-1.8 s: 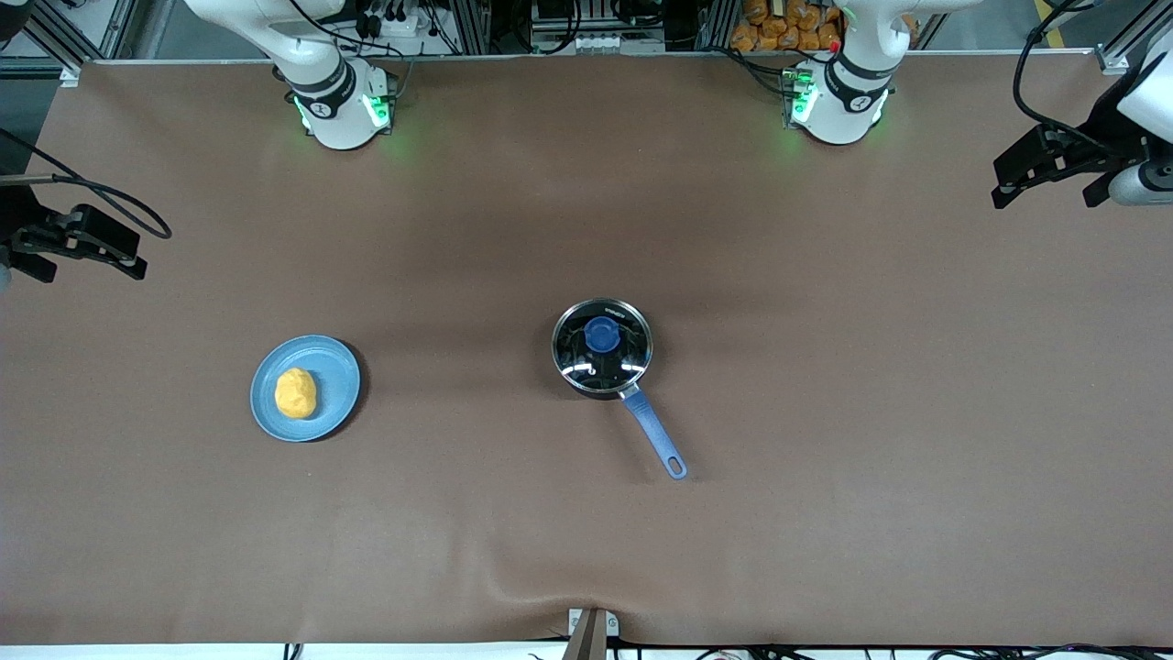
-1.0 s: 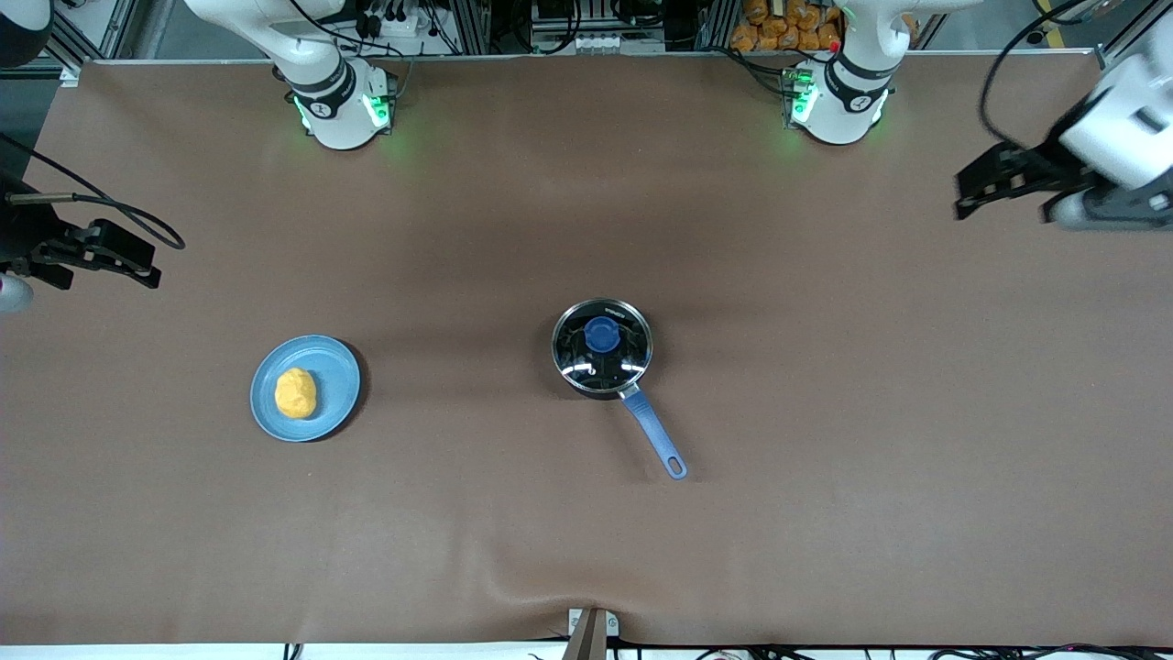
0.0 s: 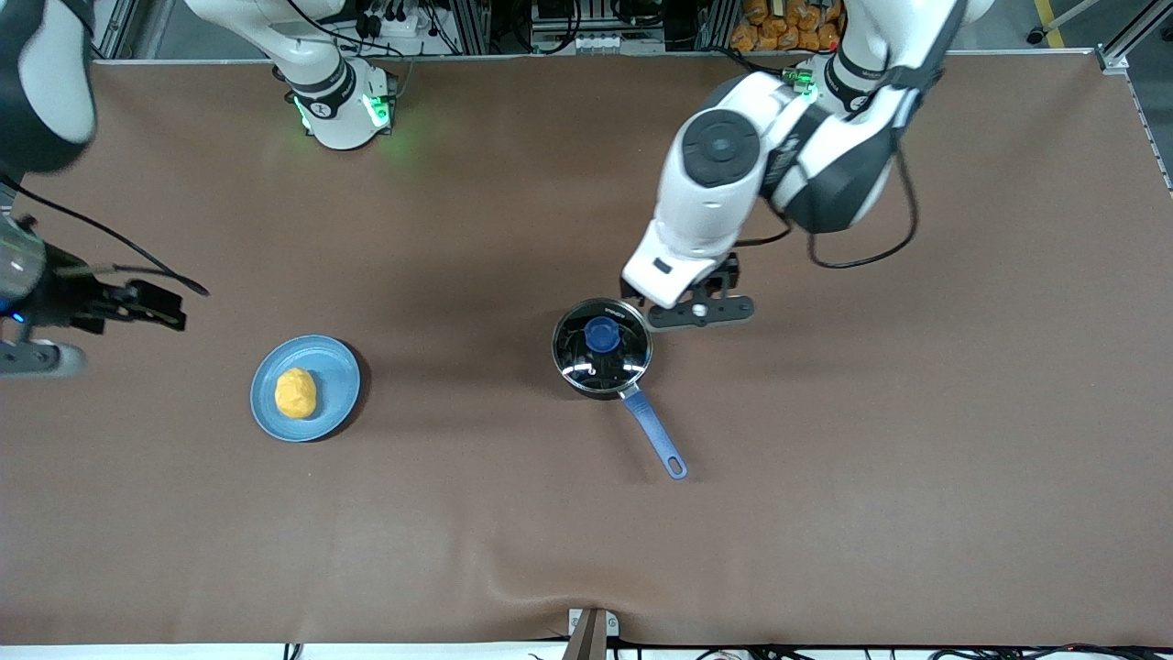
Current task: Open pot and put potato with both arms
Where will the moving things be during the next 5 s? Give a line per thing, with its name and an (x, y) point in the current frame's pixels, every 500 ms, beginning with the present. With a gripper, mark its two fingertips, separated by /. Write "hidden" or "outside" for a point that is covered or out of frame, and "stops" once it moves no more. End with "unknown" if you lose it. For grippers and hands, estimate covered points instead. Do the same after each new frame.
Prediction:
yellow potato: (295, 392) (295, 392) (295, 392) (295, 392) (295, 392) (295, 392) (295, 392) (295, 392) (282, 392) (348, 378) (446, 358)
glass lid with blue knob: (601, 345) (601, 345) (601, 345) (601, 345) (601, 345) (601, 345) (601, 345) (601, 345) (601, 346) (658, 352) (736, 359)
robot's left gripper: (642, 300)/(702, 294) (599, 320)/(653, 308) (586, 335)/(638, 324) (579, 333)/(630, 323) (578, 334)/(629, 324) (577, 335)/(628, 326) (575, 338)/(626, 329) (581, 341)/(624, 333) (586, 343)/(618, 337) (605, 354)/(640, 347) (708, 360)/(747, 355)
robot's right gripper: (110, 327)/(183, 324) (187, 391)/(250, 381) (216, 420)/(270, 407) (242, 410)/(292, 398) (257, 407)/(305, 395) (271, 407)/(317, 394) (268, 404)/(313, 391) (280, 401)/(308, 393) (268, 403)/(299, 394) (322, 381)/(358, 376) (435, 348)/(471, 348)

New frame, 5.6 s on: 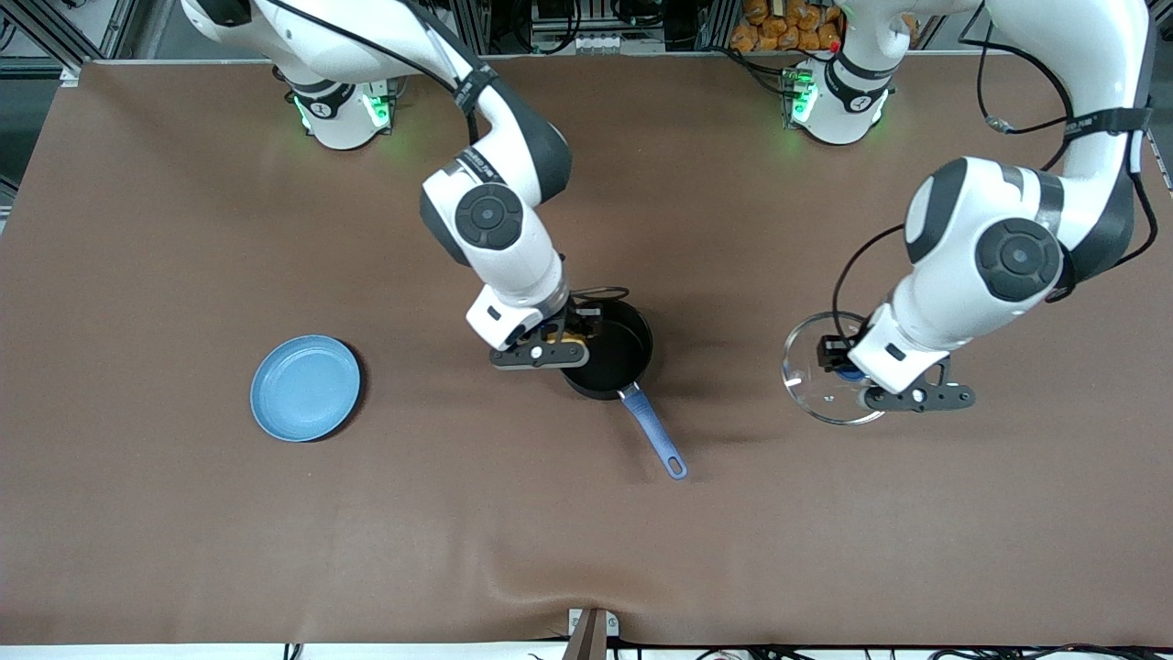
yellow potato: (574, 332) hidden hidden hidden (607, 356) hidden (594, 354) stops
glass lid with blue knob: (838, 368) (851, 374) (864, 380) (873, 385) stops
robot's left gripper: (827, 366)/(865, 365) (836, 373)/(871, 373) (856, 374)/(889, 376) (873, 384)/(904, 387) (870, 387)/(914, 392) (868, 370)/(922, 381) (908, 323)/(974, 338) (934, 296)/(1006, 303) (942, 299)/(1013, 300) (951, 277)/(1029, 276) (970, 267)/(1049, 264)
robot's right gripper: (549, 342)/(583, 339) (579, 356)/(611, 353) (588, 357)/(618, 354) (597, 345)/(626, 342) (592, 350)/(622, 347) (581, 362)/(630, 359) (518, 382)/(572, 384) (347, 380)/(411, 382) (189, 348)/(258, 346) (104, 308)/(180, 303) (81, 275)/(158, 269)

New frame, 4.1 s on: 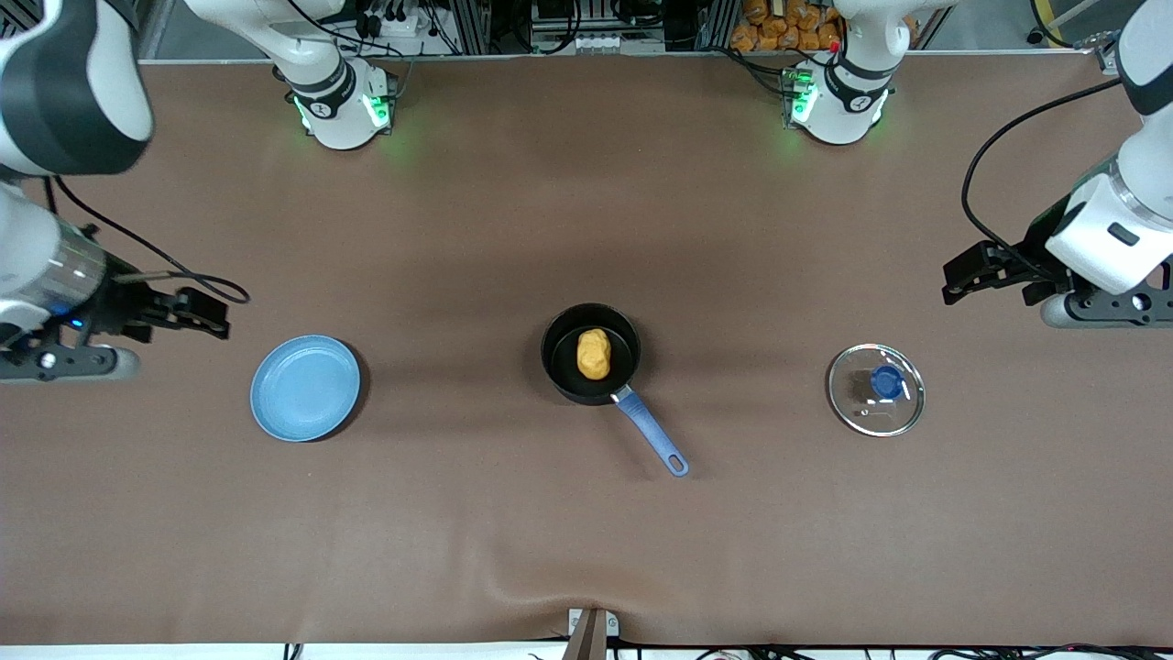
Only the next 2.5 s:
robot's left gripper: (948, 299)/(1021, 298) (957, 272)/(1035, 270) (969, 264)/(1047, 261) stops
robot's right gripper: (153, 335)/(224, 332) (88, 297)/(165, 292) (79, 273)/(157, 267) stops

